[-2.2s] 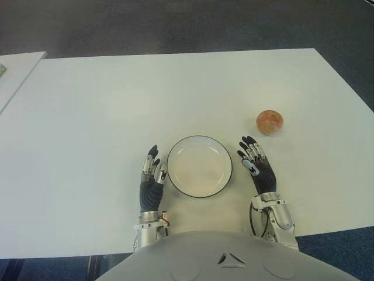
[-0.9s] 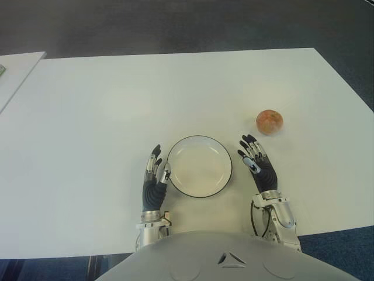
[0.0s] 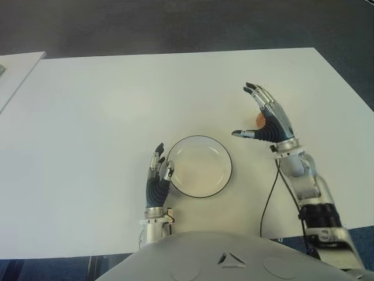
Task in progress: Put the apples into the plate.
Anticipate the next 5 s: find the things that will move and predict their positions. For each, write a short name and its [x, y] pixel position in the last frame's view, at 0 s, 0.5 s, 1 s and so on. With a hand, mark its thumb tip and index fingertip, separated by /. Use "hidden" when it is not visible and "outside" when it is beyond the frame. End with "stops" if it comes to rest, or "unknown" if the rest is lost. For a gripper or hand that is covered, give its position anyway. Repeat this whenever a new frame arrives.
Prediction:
left robot hand: [171, 162]/[162, 143] [170, 160]/[161, 142] [170, 160]/[161, 141] [170, 159]/[161, 141] [171, 159]/[162, 140] [170, 158]/[161, 140] [170, 159]/[160, 140] [168, 159]/[159, 141] [164, 160]/[155, 141] [162, 161]/[153, 140] [160, 161]/[151, 140]
right robot hand: [232, 133]/[244, 88] [232, 132]/[234, 90] [240, 128]/[240, 91] [250, 123]/[251, 91] [254, 122]/[257, 92] [255, 123]/[257, 94] [253, 125]/[255, 96] [250, 127]/[253, 98] [246, 129]/[249, 100] [243, 129]/[247, 101] [242, 129]/[246, 102]

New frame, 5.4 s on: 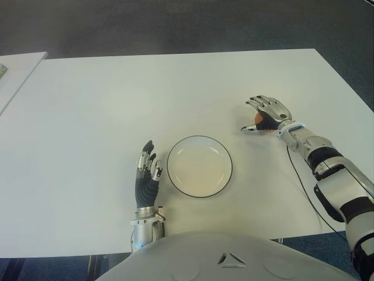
red-orange apple: [268, 121] [268, 121] [269, 121] [271, 121] [272, 121] [273, 121] [275, 121] [276, 120] stops
right robot hand: [241, 129]/[246, 102] [241, 129]/[247, 102] [243, 129]/[249, 102] [246, 130]/[251, 102] [248, 131]/[254, 105] [250, 131]/[257, 109] [251, 132]/[260, 113] [252, 132]/[261, 114] stops

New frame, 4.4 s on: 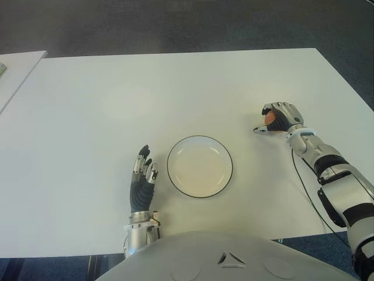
red-orange apple: [278, 120] [278, 120] [278, 120] [278, 120] [278, 120] [278, 120] [277, 120] [275, 119] [273, 118] stops
right robot hand: [254, 130]/[263, 114] [254, 130]/[263, 114] [254, 130]/[263, 114] [254, 130]/[263, 114] [254, 130]/[263, 114] [254, 130]/[263, 114] [253, 131]/[262, 114] [252, 128]/[259, 109] [250, 123]/[257, 102] [248, 118]/[254, 95] [248, 117]/[253, 94]

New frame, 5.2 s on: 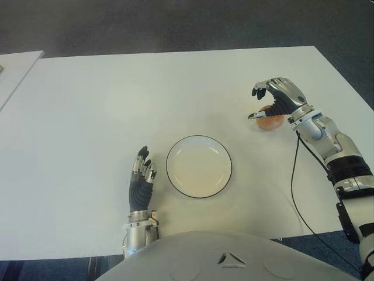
red-orange apple: [270, 118] [271, 116] [272, 118] [280, 120] [286, 122] [287, 121] [287, 121] [287, 121] [288, 121] stops
left robot hand: [154, 164]/[146, 146] [153, 164]/[146, 146] [151, 164]/[144, 146] [151, 165]/[144, 146] [152, 165]/[145, 146] [151, 164]/[144, 145] [150, 163]/[142, 143] [151, 162]/[142, 142] stops
right robot hand: [248, 118]/[253, 95] [248, 121]/[250, 97] [247, 123]/[246, 98] [250, 125]/[251, 102] [253, 126]/[255, 105] [254, 125]/[255, 104] [252, 124]/[254, 103] [252, 124]/[254, 103] [251, 122]/[253, 100] [250, 118]/[251, 97] [252, 115]/[253, 93]

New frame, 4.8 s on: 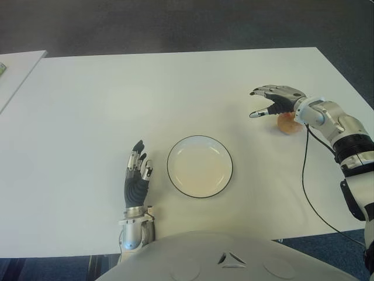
left robot hand: [150, 160]/[141, 140] [148, 160]/[139, 140] [146, 160]/[137, 140] [146, 161]/[138, 141] [147, 162]/[139, 141] [147, 163]/[139, 141] [144, 163]/[137, 141] [140, 165]/[134, 143] [136, 166]/[130, 144] [133, 168]/[127, 147] [132, 170]/[127, 148]
right robot hand: [250, 116]/[250, 94] [255, 113]/[256, 92] [260, 111]/[262, 89] [265, 111]/[269, 90] [270, 113]/[276, 91] [272, 116]/[279, 95] [269, 122]/[277, 102] [266, 123]/[275, 103] [263, 123]/[274, 103] [264, 123]/[276, 103] [265, 123]/[277, 103]

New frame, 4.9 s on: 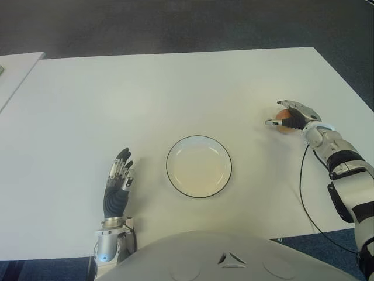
red-orange apple: [289, 121] [290, 121] [290, 120] [289, 119] [289, 119] [290, 119] [290, 119] [289, 116] [286, 100] [269, 97] [249, 98]
right robot hand: [265, 123]/[277, 103] [266, 124]/[278, 104] [266, 127]/[279, 110] [265, 126]/[280, 110] [265, 125]/[280, 110] [265, 125]/[280, 110] [266, 125]/[281, 110] [265, 124]/[279, 108] [263, 112]/[273, 91] [248, 112]/[256, 88] [230, 117]/[235, 89]

